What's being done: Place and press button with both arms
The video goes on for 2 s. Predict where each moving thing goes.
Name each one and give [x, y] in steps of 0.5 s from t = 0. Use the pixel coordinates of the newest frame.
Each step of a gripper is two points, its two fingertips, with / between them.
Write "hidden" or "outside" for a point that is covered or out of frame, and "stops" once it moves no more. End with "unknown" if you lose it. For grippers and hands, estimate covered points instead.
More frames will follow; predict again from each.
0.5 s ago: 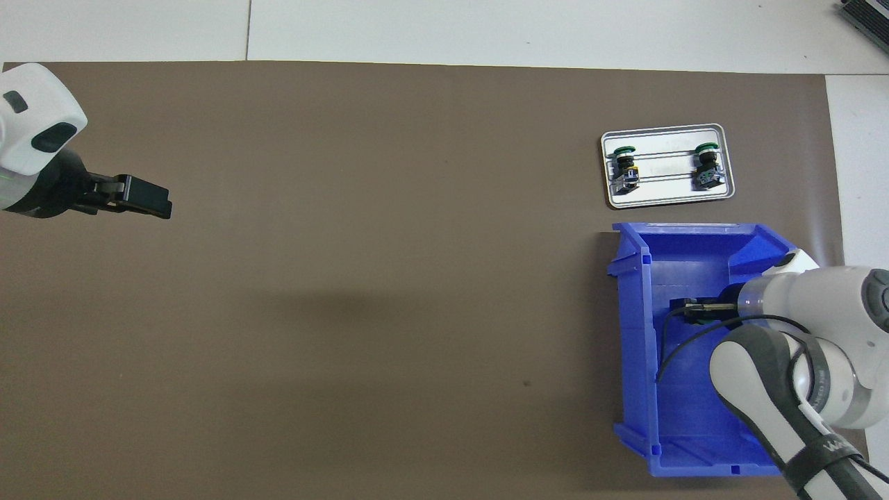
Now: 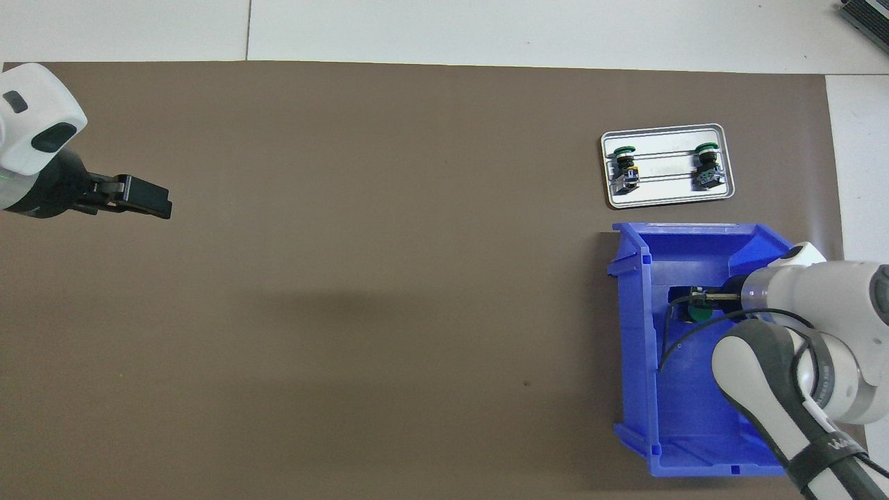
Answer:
robot's right gripper: [725, 294]/[677, 288] [806, 256]/[743, 251] [888, 248]/[811, 236] outside/[824, 226] outside/[821, 230]

